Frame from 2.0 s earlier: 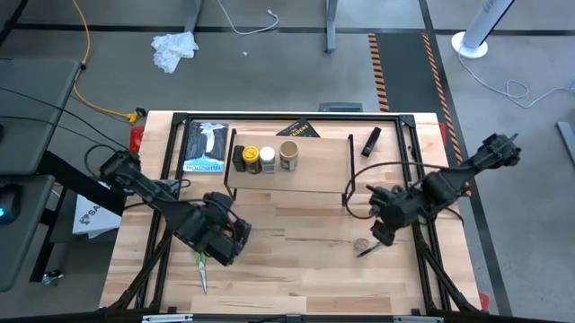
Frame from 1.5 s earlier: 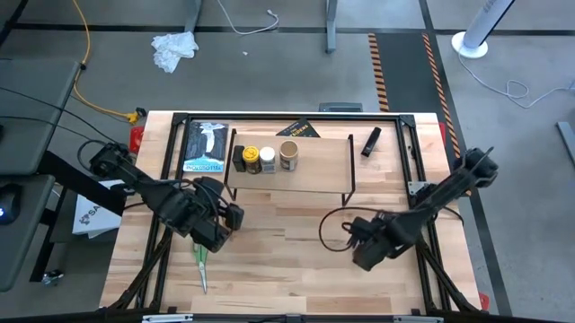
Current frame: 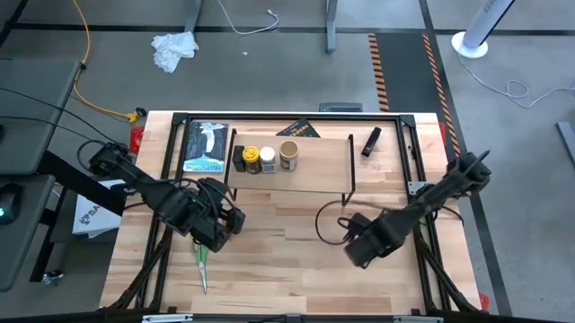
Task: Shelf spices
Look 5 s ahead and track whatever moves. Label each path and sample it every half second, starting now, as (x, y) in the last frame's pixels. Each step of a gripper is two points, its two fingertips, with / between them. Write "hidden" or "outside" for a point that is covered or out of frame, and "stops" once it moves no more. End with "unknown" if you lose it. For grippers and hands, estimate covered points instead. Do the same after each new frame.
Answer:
orange spice packet: hidden hidden (226, 231) hidden hidden hidden hidden hidden (286, 194) (323, 153) (326, 167)
robot's left gripper: (221, 201)/(240, 211) (220, 193)/(239, 202) (220, 193)/(239, 202) (221, 193)/(239, 203) (215, 208)/(233, 219) (214, 221)/(234, 220) (218, 228)/(234, 227) (239, 216)/(239, 216) (286, 165)/(286, 166) (317, 148)/(317, 148) (321, 161)/(321, 161)
robot's right gripper: (366, 246)/(372, 238) (330, 185)/(337, 177) (315, 167)/(320, 159) (305, 169)/(311, 157) (319, 164)/(325, 151) (325, 151)/(334, 140) (325, 152)/(333, 140) (332, 159)/(339, 147) (363, 170)/(372, 159) (353, 175)/(363, 165) (343, 172)/(351, 158)

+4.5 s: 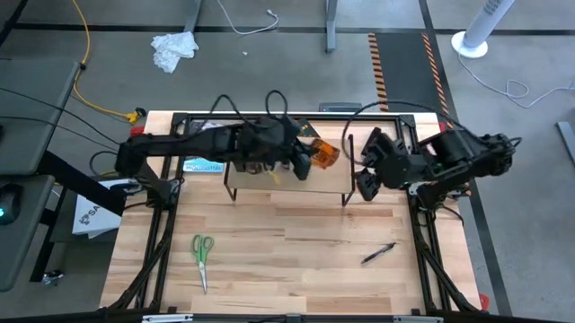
orange spice packet: (323, 153) (326, 167) (323, 160) (321, 153) (323, 157) (325, 157) (331, 161) (332, 155) (334, 148) (330, 149) (321, 159)
robot's left gripper: (317, 148)/(317, 148) (321, 161)/(321, 161) (322, 149)/(322, 149) (316, 149)/(316, 149) (317, 151)/(317, 151) (321, 149)/(321, 149) (313, 152)/(313, 153) (259, 154)/(261, 164) (251, 151)/(257, 163) (252, 156)/(258, 168) (247, 152)/(253, 163)
robot's right gripper: (353, 175)/(363, 165) (343, 172)/(351, 158) (330, 168)/(333, 153) (333, 152)/(337, 137) (324, 167)/(326, 152) (321, 165)/(323, 154) (326, 162)/(326, 160) (358, 176)/(359, 175) (333, 158)/(334, 157) (328, 149)/(329, 149) (320, 160)/(322, 160)

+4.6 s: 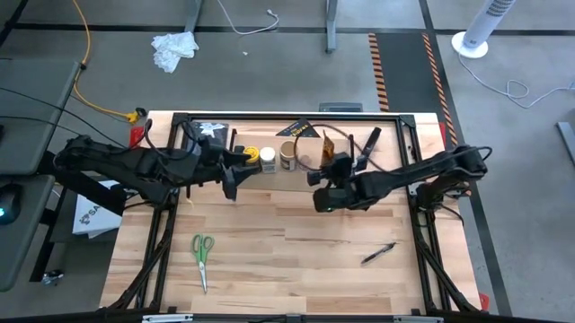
orange spice packet: (328, 151) (320, 161) stops
robot's left gripper: (251, 156)/(257, 168) (248, 152)/(253, 163) (249, 154)/(253, 166) (247, 151)/(253, 163) (234, 142)/(239, 153) (214, 134)/(218, 146) (211, 140)/(211, 140) (229, 158)/(229, 158) (230, 176)/(230, 176) (230, 177)/(230, 177) (228, 171)/(228, 171)
robot's right gripper: (326, 151)/(327, 150) (319, 161)/(320, 161) (315, 163)/(323, 161) (310, 166)/(323, 160) (309, 167)/(323, 158) (326, 168)/(342, 159) (382, 129)/(382, 129) (379, 142)/(379, 142) (357, 141)/(357, 141) (348, 153)/(348, 153) (354, 170)/(354, 170)

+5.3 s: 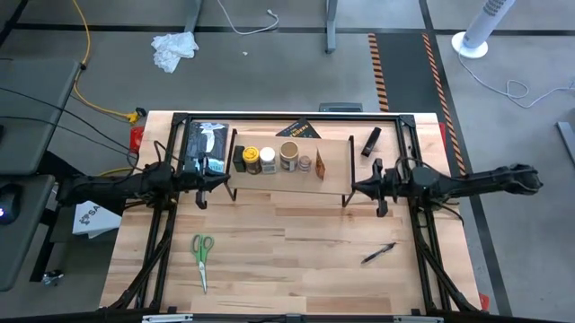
robot's right gripper: (350, 187)/(350, 187) (352, 183)/(352, 183) (356, 184)/(356, 184) (362, 184)/(362, 184) stops

